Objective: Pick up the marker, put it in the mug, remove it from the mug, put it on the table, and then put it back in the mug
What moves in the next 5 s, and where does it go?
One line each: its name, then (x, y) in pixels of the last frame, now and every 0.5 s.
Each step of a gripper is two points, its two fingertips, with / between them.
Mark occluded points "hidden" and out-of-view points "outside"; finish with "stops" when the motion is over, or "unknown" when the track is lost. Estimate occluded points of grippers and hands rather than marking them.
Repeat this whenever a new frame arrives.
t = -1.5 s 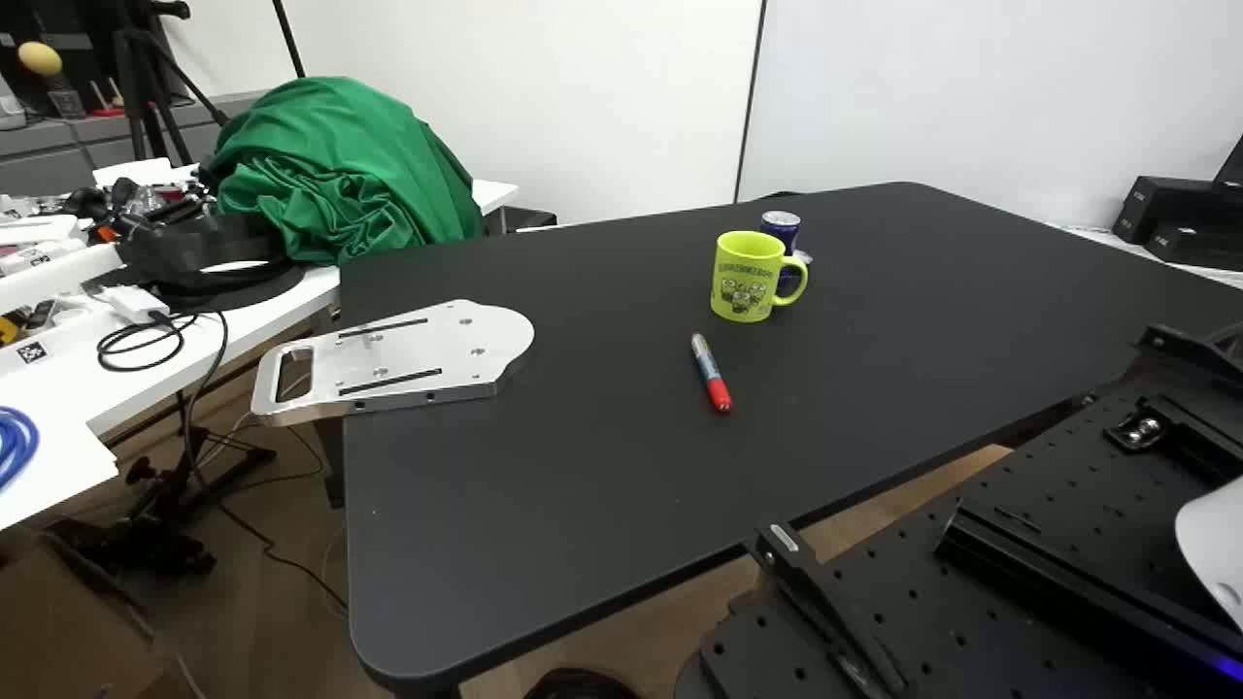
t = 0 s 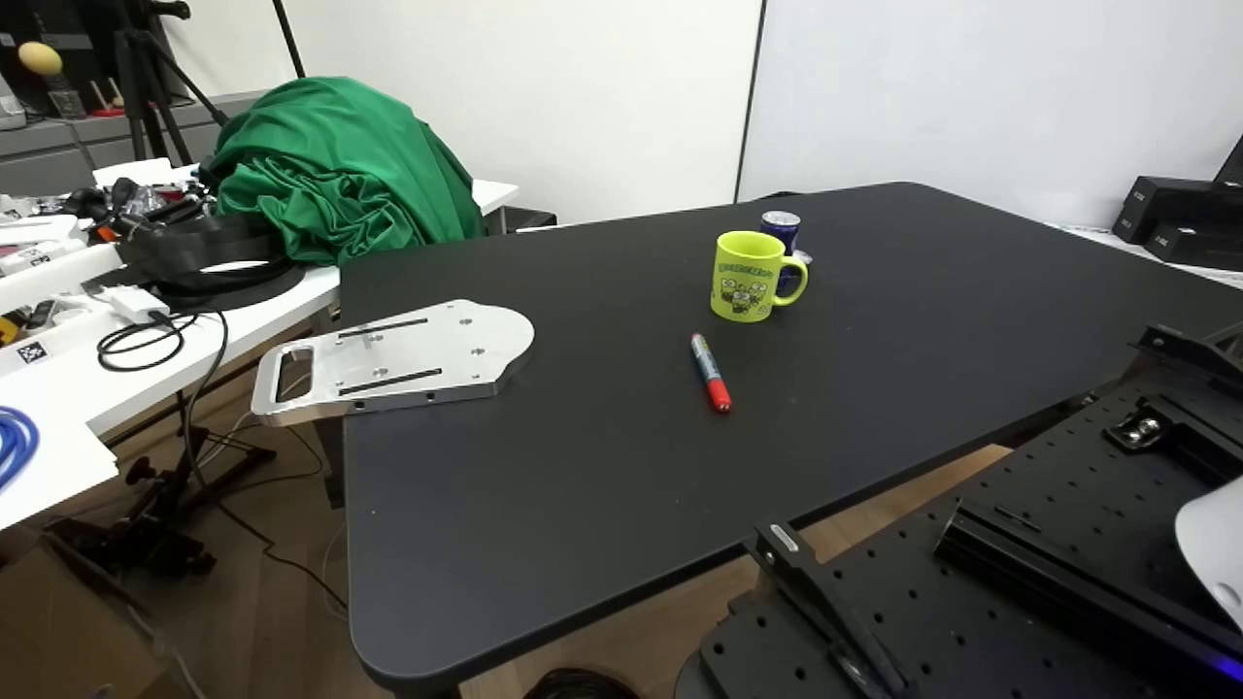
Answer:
gripper: outside outside (755, 39)/(676, 32) (733, 147)/(656, 146) (729, 206)/(654, 208) (724, 258)/(651, 263) (725, 306)/(655, 313) (735, 330)/(666, 338) (741, 333)/(673, 338) (740, 343)/(678, 345) (719, 343)/(691, 342)

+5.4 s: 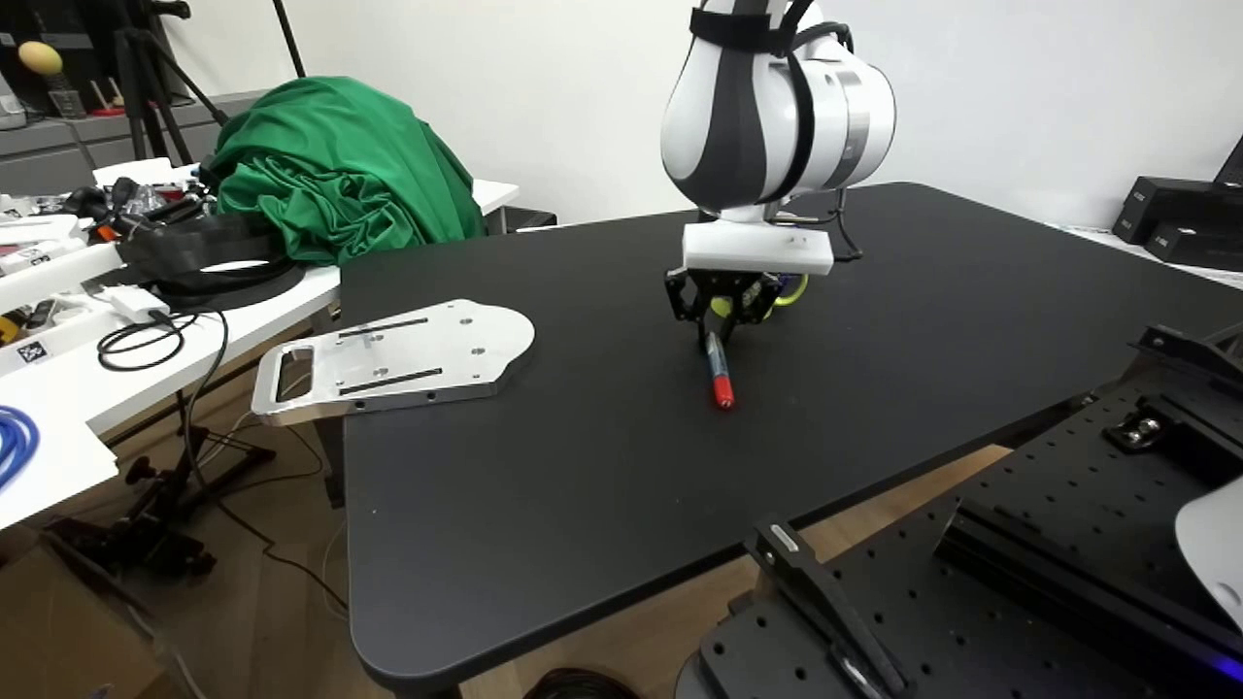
grey marker with red cap: (719, 369) (733, 338) (705, 272) (710, 202) (737, 145) (773, 120) (783, 120) (779, 132) (772, 151) (764, 171) (757, 190)
gripper: (719, 341)/(701, 340) (738, 313)/(720, 312) (713, 251)/(695, 249) (701, 186)/(683, 183) (747, 120)/(729, 117) (770, 94)/(752, 95) (777, 85)/(760, 87) (772, 94)/(755, 95) (769, 113)/(751, 114) (761, 129)/(744, 130) (754, 154)/(737, 155)

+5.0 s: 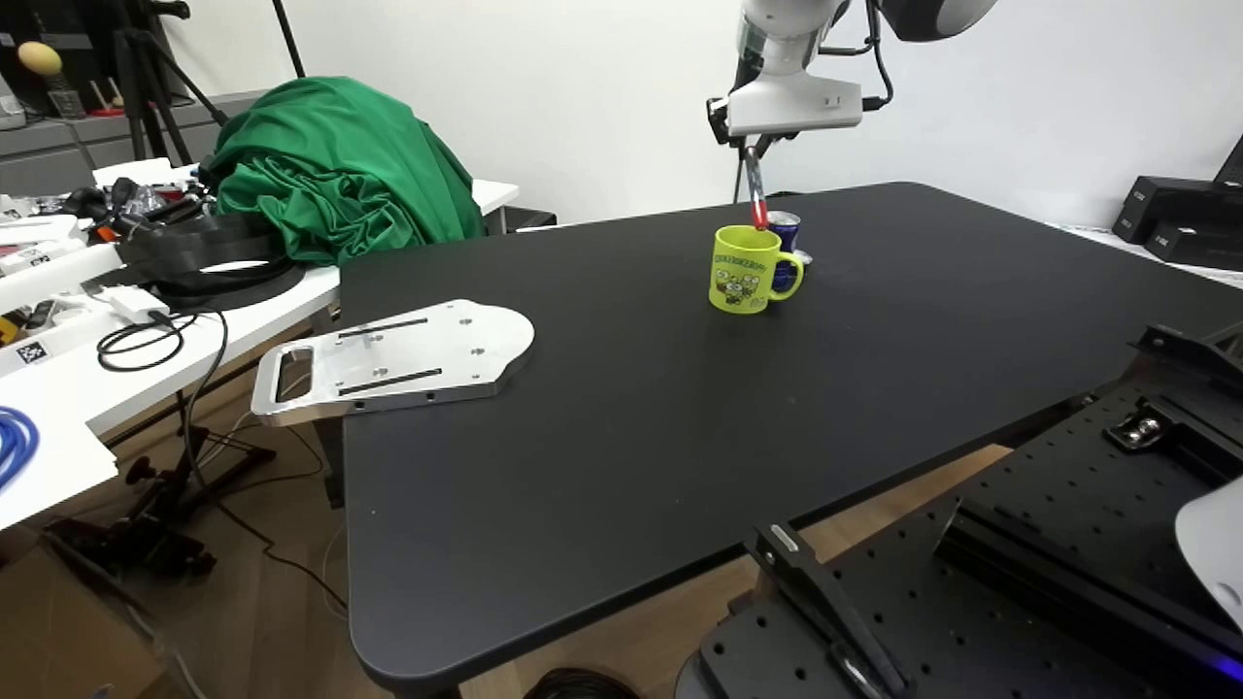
grey marker with red cap: (757, 190) (747, 217) (742, 231) (743, 241) (744, 252) stops
gripper: (754, 154)/(737, 155) (744, 180)/(727, 181) (738, 196)/(721, 198) (744, 196)/(699, 200) (746, 184)/(684, 187) (792, 270)/(730, 269) (811, 348)/(748, 352) (815, 258)/(752, 259) (834, 86)/(772, 83) (871, 20)/(813, 18) (820, 63)/(771, 61)

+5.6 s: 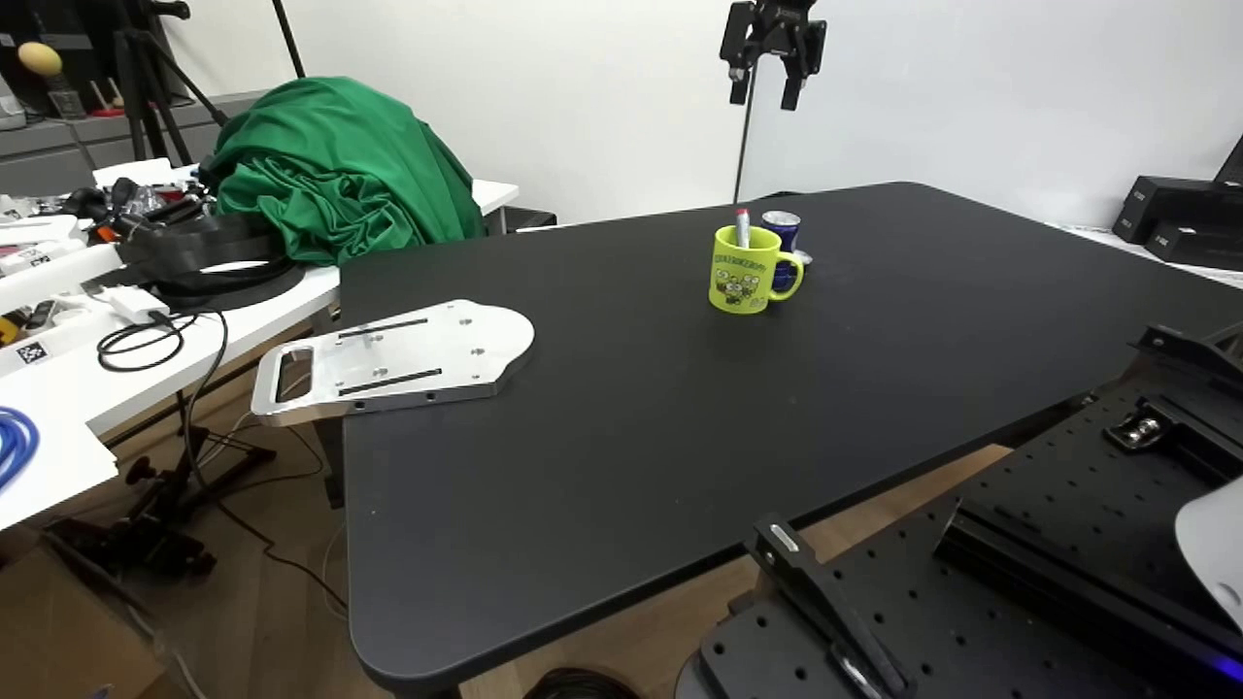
grey marker with red cap: (744, 254) (744, 254) (744, 254) (744, 254) (744, 254) (743, 254) (752, 241) (790, 191) (828, 140) (872, 147) (909, 204)
gripper: (786, 110)/(739, 106) (776, 151)/(729, 144) (768, 181)/(722, 175) (761, 197)/(715, 193) (754, 213)/(712, 210) (742, 224)/(723, 223) (742, 223)/(731, 222) (743, 156)/(732, 154) (807, 83)/(795, 80) (868, 111)/(855, 109) (909, 174)/(896, 173)

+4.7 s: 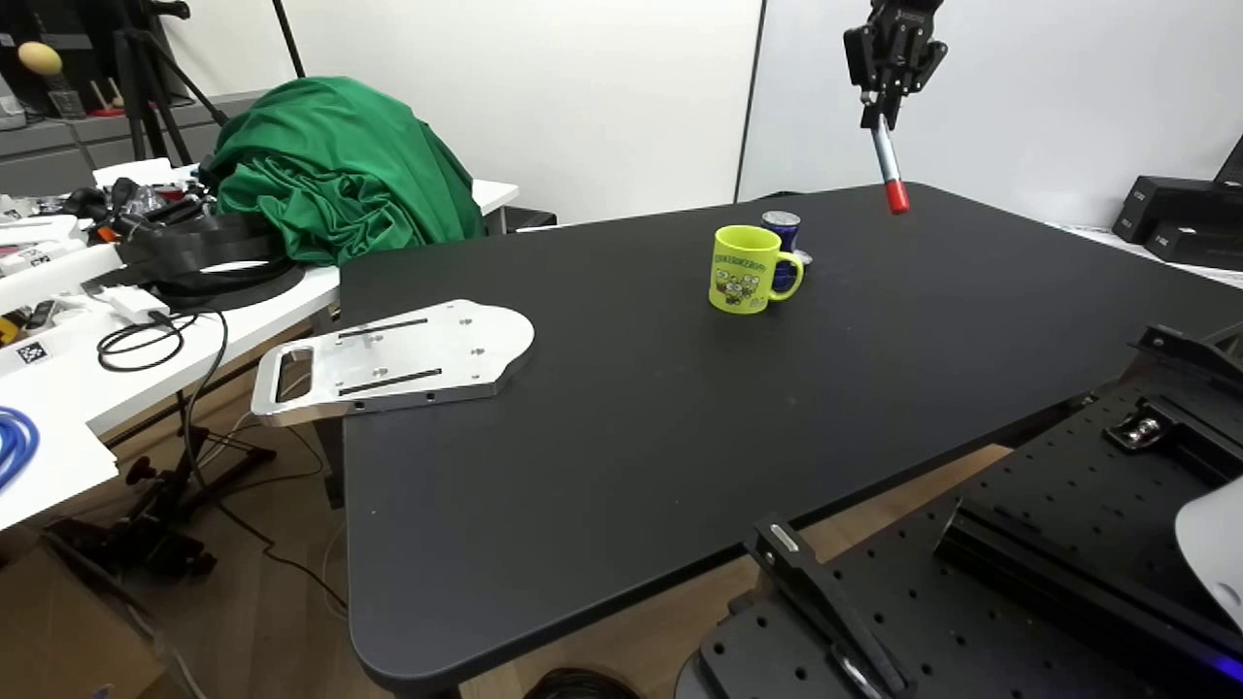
grey marker with red cap: (888, 161) (920, 225) (932, 276) (937, 313) (934, 324) (928, 331) stops
gripper: (883, 130)/(870, 128) (915, 195)/(902, 194) (925, 250)/(912, 250) (928, 279)/(915, 279) (931, 272)/(896, 273) (968, 253)/(919, 257) (1016, 237)/(968, 245) (1022, 234)/(972, 245) (1021, 234)/(971, 245) (997, 258)/(948, 268) (992, 293)/(943, 305)

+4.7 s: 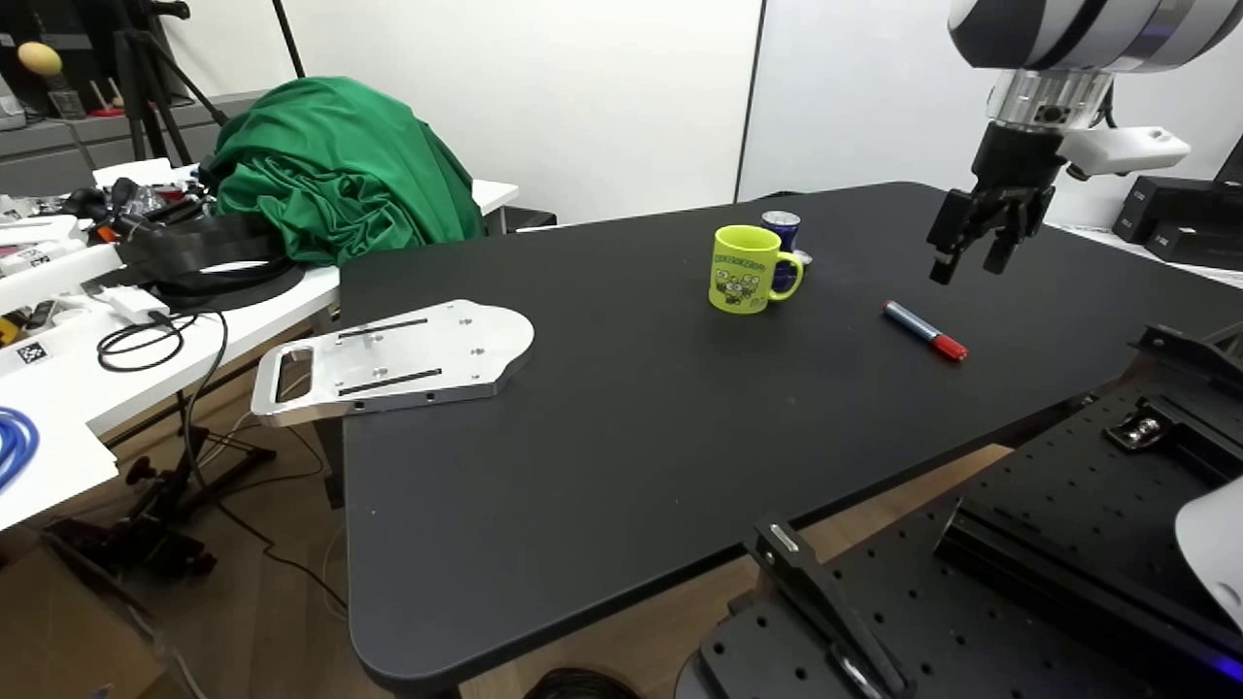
gripper: (989, 269)/(940, 280) (1000, 304)/(951, 317) (1008, 338)/(958, 354) (994, 344)/(950, 363) (976, 352)/(955, 361) (962, 362)/(962, 362) (966, 357)/(947, 365) (970, 337)/(928, 355) (967, 329)/(921, 348) (954, 331)/(918, 347) (936, 335)/(924, 340)

